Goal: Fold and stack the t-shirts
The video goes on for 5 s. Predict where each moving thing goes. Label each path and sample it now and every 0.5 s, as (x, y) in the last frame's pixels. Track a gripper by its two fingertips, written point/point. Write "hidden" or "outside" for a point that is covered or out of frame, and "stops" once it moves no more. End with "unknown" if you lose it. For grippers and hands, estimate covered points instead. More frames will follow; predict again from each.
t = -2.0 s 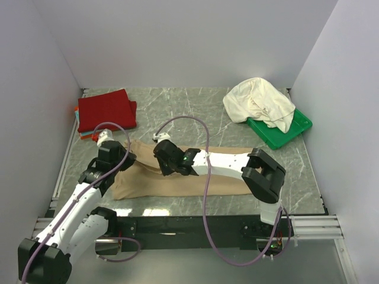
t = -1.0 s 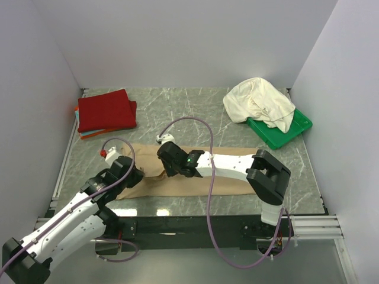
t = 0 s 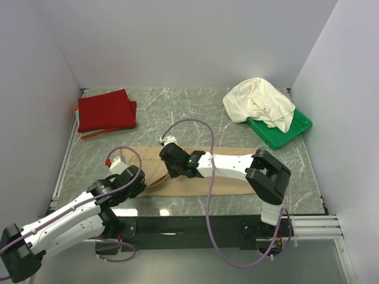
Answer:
tan t-shirt: (189, 172) (189, 172) (189, 172) (189, 172) (190, 170) (192, 168) (197, 164) (200, 162) (198, 164) (199, 164) (197, 161)
robot's left gripper: (145, 185)/(145, 185) (143, 188)/(149, 183) (145, 179)/(151, 175) (149, 169)/(154, 166) (141, 167)/(145, 164) (146, 153)/(150, 151) (157, 138)/(162, 135) (167, 125)/(171, 123) (167, 121)/(173, 119) (165, 131)/(170, 129) (169, 125)/(173, 123)
robot's right gripper: (172, 170)/(172, 170) (170, 173)/(177, 169) (179, 171)/(188, 166) (192, 157)/(202, 155) (205, 159)/(214, 158) (208, 162)/(217, 162) (209, 166)/(219, 166) (207, 168)/(216, 168) (209, 175)/(219, 175) (213, 181)/(221, 181) (210, 184)/(218, 184)

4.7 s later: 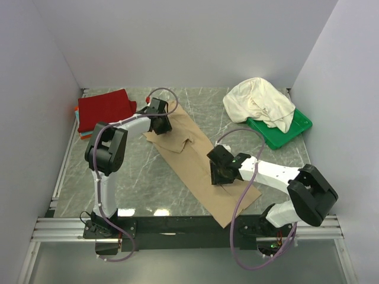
tan t-shirt: (199, 163) (195, 159) (190, 155) (186, 153) stops
robot's left gripper: (166, 132)/(171, 129) (171, 120)/(176, 118) (175, 112)/(180, 110) (178, 108)/(185, 106) (178, 100)/(185, 98) (167, 140)/(175, 139) (159, 182)/(166, 180) (157, 202)/(164, 201) (156, 207)/(163, 205) (158, 210)/(163, 209) (161, 210)/(163, 210)
robot's right gripper: (213, 183)/(221, 182) (203, 185)/(211, 184) (188, 185)/(196, 184) (181, 183)/(189, 182) (182, 171)/(192, 169) (207, 189)/(217, 187) (214, 205)/(223, 203) (212, 208)/(220, 207) (211, 212)/(215, 211) stops

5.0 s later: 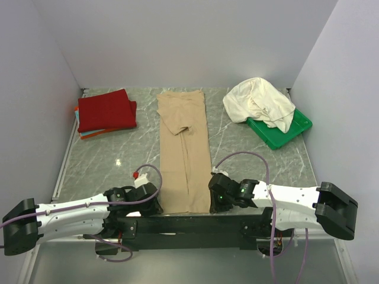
tan t-shirt: (185, 153) (185, 152) (184, 149) (184, 141) (184, 134) (184, 130) stops
robot's left gripper: (162, 210)/(163, 210) (163, 207)/(163, 207) (165, 200)/(165, 200) (163, 180)/(163, 180) (161, 157)/(161, 157) (166, 136)/(166, 136) (162, 130)/(162, 130) (161, 133)/(161, 133) (154, 131)/(164, 124) (153, 142)/(164, 137) (149, 154)/(160, 149)
robot's right gripper: (210, 212)/(212, 211) (215, 210)/(215, 210) (211, 199)/(212, 199) (207, 177)/(207, 177) (204, 155)/(204, 155) (203, 138)/(203, 138) (205, 131)/(205, 131) (204, 131)/(204, 131) (198, 125)/(208, 125) (202, 136)/(212, 136) (209, 157)/(216, 157)

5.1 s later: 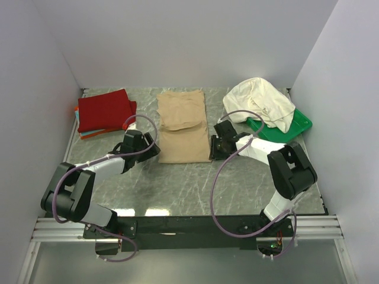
tan t-shirt: (184, 127) (184, 127) (184, 127) (184, 127) (183, 127) (183, 128) (182, 128) (182, 128) (181, 129) (181, 132) (182, 135)
robot's left gripper: (149, 155)/(160, 149) (148, 157)/(159, 152) (149, 157)/(159, 153) (156, 158)/(163, 155) (161, 159)/(163, 158) (161, 160)/(162, 159) (159, 163)/(162, 162) (161, 163)/(162, 163) (160, 164)/(160, 164) (157, 166)/(157, 166) (155, 166)/(155, 166)
robot's right gripper: (209, 158)/(216, 158) (207, 159)/(213, 160) (207, 160)/(210, 160) (208, 160)/(209, 160) (207, 160)/(209, 160) (207, 160)/(208, 160) (206, 159)/(207, 159) (206, 159)/(207, 159) (207, 159)/(207, 159) (210, 161)/(210, 161) (210, 159)/(211, 159)

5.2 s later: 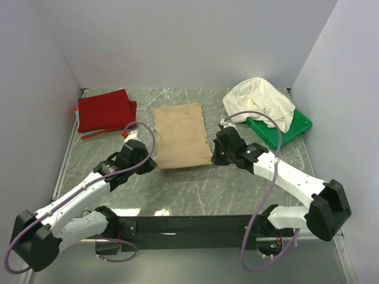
tan t-shirt: (182, 136) (185, 138) (187, 135) (188, 131) (187, 127) stops
robot's left gripper: (155, 164)/(155, 164) (160, 159)/(160, 159) (164, 140)/(164, 140) (161, 128)/(161, 128) (159, 122)/(159, 122) (158, 122)/(158, 122) (146, 123)/(156, 115) (155, 136)/(165, 130) (161, 141)/(170, 133) (167, 139)/(175, 131) (173, 136)/(174, 136)
robot's right gripper: (212, 160)/(213, 160) (216, 151)/(216, 151) (217, 129)/(217, 129) (211, 111)/(211, 111) (206, 102)/(206, 102) (205, 105)/(205, 105) (198, 108)/(211, 108) (199, 118)/(210, 118) (194, 129)/(203, 129) (193, 131)/(203, 131) (191, 133)/(201, 133)

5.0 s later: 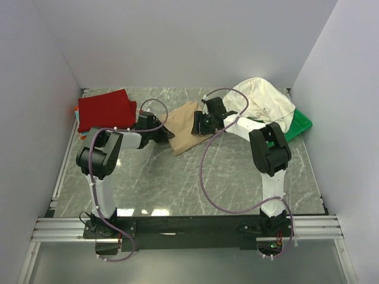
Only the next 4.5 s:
tan t-shirt: (185, 127) (177, 126) (169, 126) (171, 129) (176, 132) (181, 135) stops
robot's left gripper: (173, 136)/(174, 135) (164, 133)/(164, 132) (150, 126)/(151, 126) (155, 139)/(155, 139) (166, 142)/(166, 142) (165, 143)/(170, 142) (153, 149)/(166, 146) (160, 151)/(171, 145) (166, 147)/(174, 139) (171, 143)/(175, 138)
robot's right gripper: (191, 133)/(201, 133) (195, 139)/(205, 139) (198, 139)/(208, 138) (193, 136)/(203, 135) (181, 135)/(190, 134) (183, 141)/(192, 141) stops

